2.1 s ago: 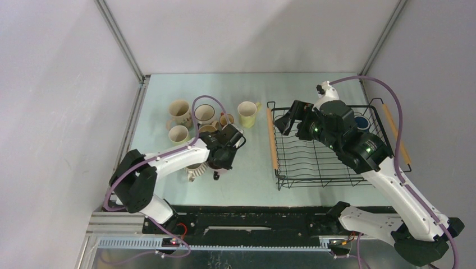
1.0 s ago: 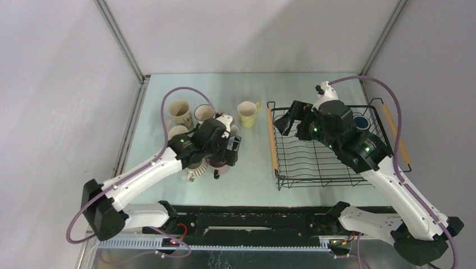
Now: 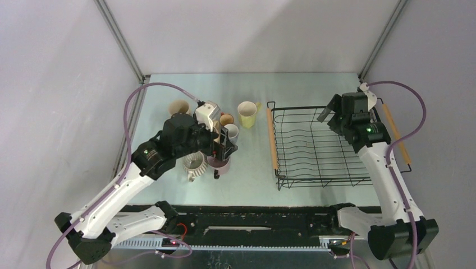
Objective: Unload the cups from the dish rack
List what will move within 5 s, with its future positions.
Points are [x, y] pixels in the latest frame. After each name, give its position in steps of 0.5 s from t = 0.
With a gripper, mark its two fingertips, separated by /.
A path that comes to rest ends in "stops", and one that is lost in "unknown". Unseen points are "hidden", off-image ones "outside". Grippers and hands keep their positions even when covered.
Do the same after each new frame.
dark blue mug: hidden hidden [353, 131] [353, 131] [350, 130] [341, 132] stops
robot's right gripper: [322, 117]/[342, 129] [339, 114]/[357, 128] [348, 114]/[366, 127] [354, 113]/[371, 126] [350, 113]/[366, 125] [338, 115]/[355, 127] [336, 118]/[353, 130] [336, 126]/[354, 139] [327, 126]/[344, 138] [327, 127]/[345, 139] [333, 131]/[350, 143]

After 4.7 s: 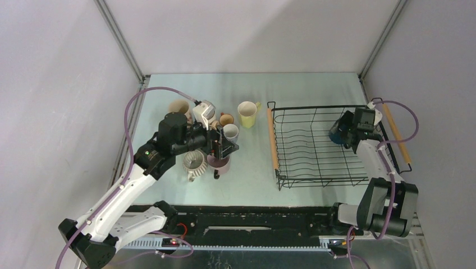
dark blue mug: [340, 133] [339, 132] [339, 131] hidden hidden [336, 126] hidden [337, 122] [320, 109] [281, 101] [256, 100]
robot's left gripper: [223, 136]/[238, 145] [223, 136]/[238, 146] [224, 138]/[239, 147] [225, 139]/[240, 147] [226, 139]/[240, 148] [226, 140]/[241, 148] [227, 141]/[242, 149] [228, 142]/[243, 148] [233, 135]/[248, 137] [237, 116]/[247, 115] [240, 111]/[243, 108]
robot's right gripper: [336, 131]/[353, 143] [330, 131]/[347, 142] [323, 132]/[341, 142] [325, 138]/[338, 144] [326, 137]/[336, 142] [330, 140]/[333, 141] [331, 141]/[333, 142] [333, 138]/[336, 140] [320, 124]/[323, 124] [275, 119]/[277, 119] [252, 120]/[255, 120]

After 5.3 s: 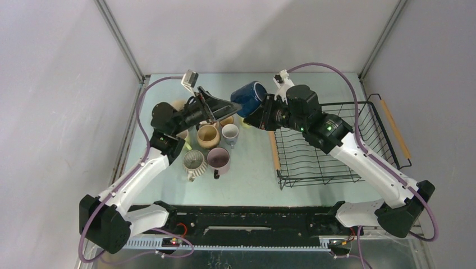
dark blue mug: [248, 99] [242, 99] [240, 102] [238, 112] [237, 128] [242, 147] [247, 156] stops
robot's left gripper: [242, 107]/[241, 105] [242, 101]/[240, 100] [241, 102]/[240, 101] [243, 110]/[243, 109] [241, 128]/[242, 128] [248, 149]/[249, 149] [255, 156]/[255, 156] stops
robot's right gripper: [245, 120]/[247, 120] [237, 120]/[239, 120] [233, 121]/[240, 122] [240, 122]/[255, 122] [258, 115]/[277, 114] [271, 111]/[290, 112] [277, 112]/[297, 114] stops

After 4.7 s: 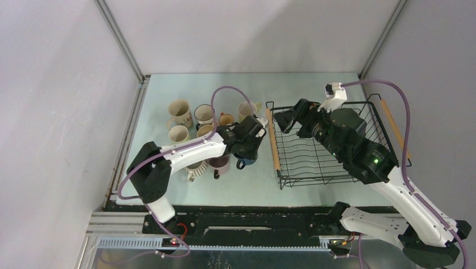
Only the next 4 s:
robot's left gripper: [255, 156]/[255, 157] [252, 159]/[253, 159] [251, 160]/[252, 160] [252, 161]/[252, 161] [251, 160]/[254, 161] [249, 159]/[255, 161] [243, 152]/[258, 159] [233, 141]/[252, 149] [212, 121]/[233, 126]

